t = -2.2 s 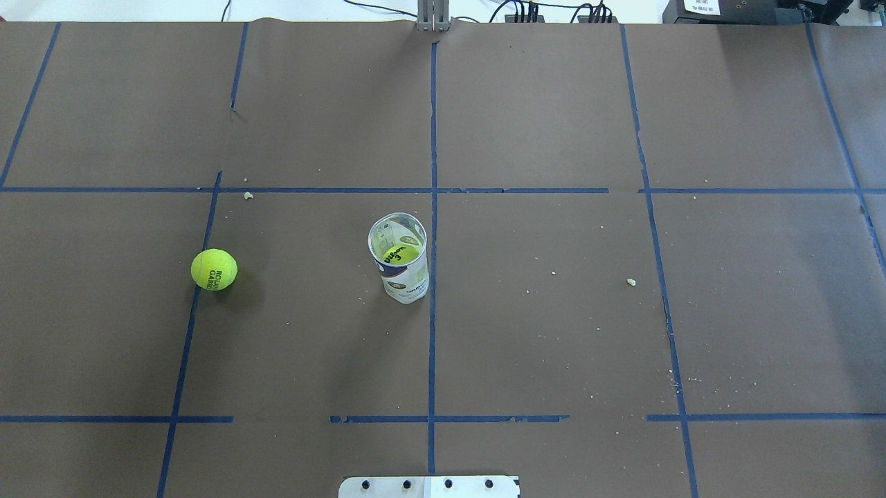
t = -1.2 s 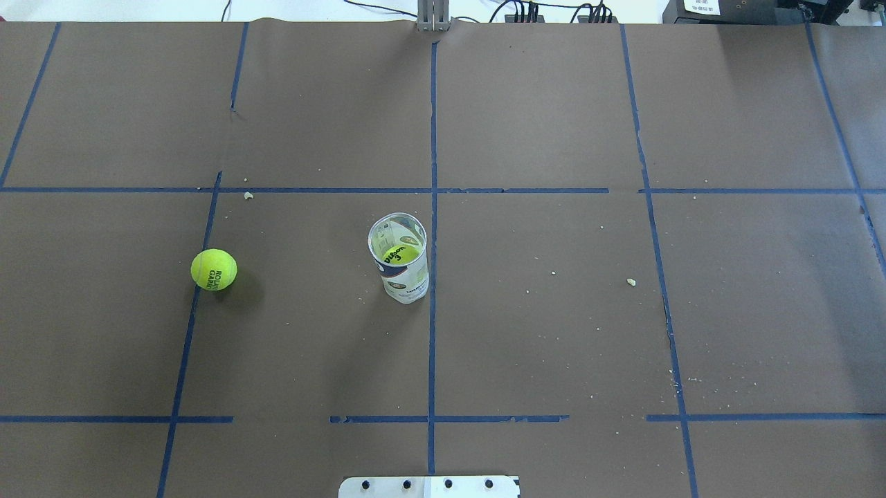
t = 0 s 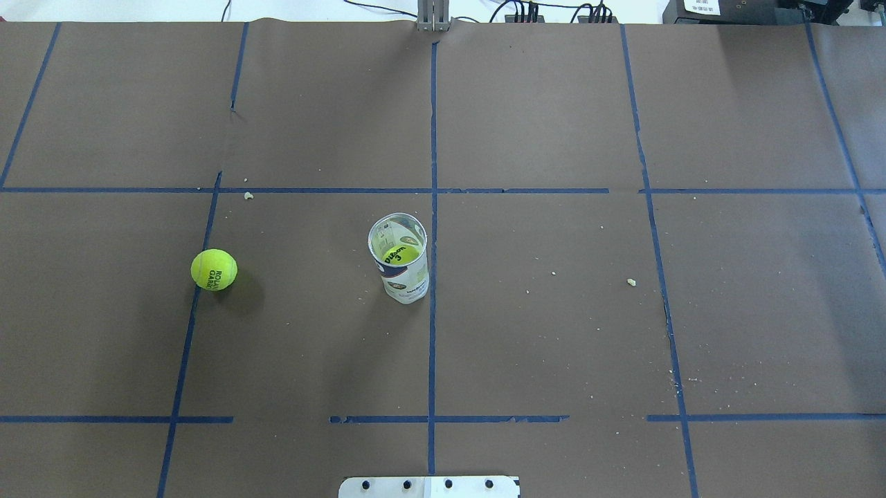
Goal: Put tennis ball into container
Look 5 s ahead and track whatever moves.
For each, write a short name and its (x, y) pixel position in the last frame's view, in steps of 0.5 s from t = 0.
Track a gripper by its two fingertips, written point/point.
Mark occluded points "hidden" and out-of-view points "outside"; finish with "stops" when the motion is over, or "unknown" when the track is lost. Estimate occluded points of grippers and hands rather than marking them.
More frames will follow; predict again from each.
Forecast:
yellow tennis ball: (215, 270) (215, 270) (215, 270) (215, 270) (215, 270) (215, 270) (215, 270) (215, 267) (209, 248) (201, 211) (270, 193)
robot's left gripper: outside (31, 189)/(84, 189) (133, 227)/(186, 223) (179, 254)/(231, 248) (191, 255)/(243, 248) (189, 267)/(241, 261) (190, 275)/(242, 269) (200, 275)/(237, 271) (199, 266)/(237, 262) (186, 219)/(229, 213) (252, 208)/(300, 195)

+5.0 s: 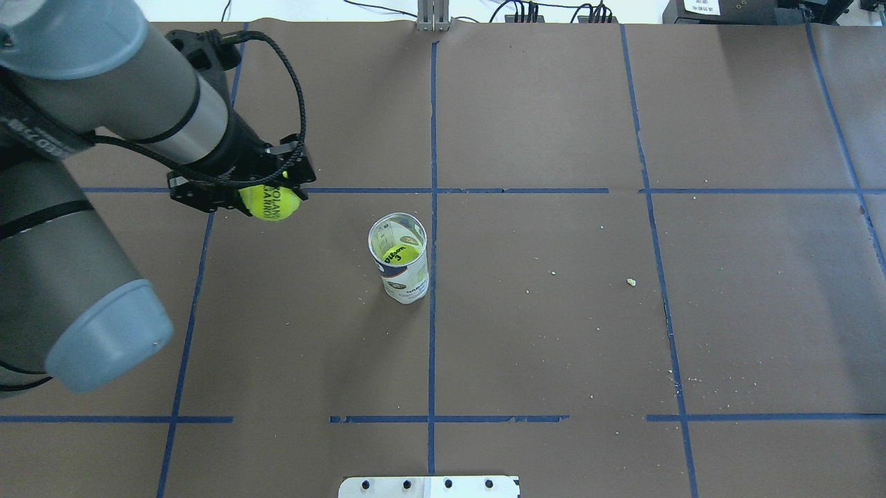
yellow tennis ball: (271, 192) (374, 217) (393, 227) (396, 240) (397, 248) stops
robot's left gripper: (255, 208)/(302, 195) (357, 230)/(403, 215) (373, 242)/(418, 226) (364, 242)/(429, 220) (339, 234)/(406, 217) (215, 166)/(282, 165) (6, 124)/(71, 135) outside outside outside outside

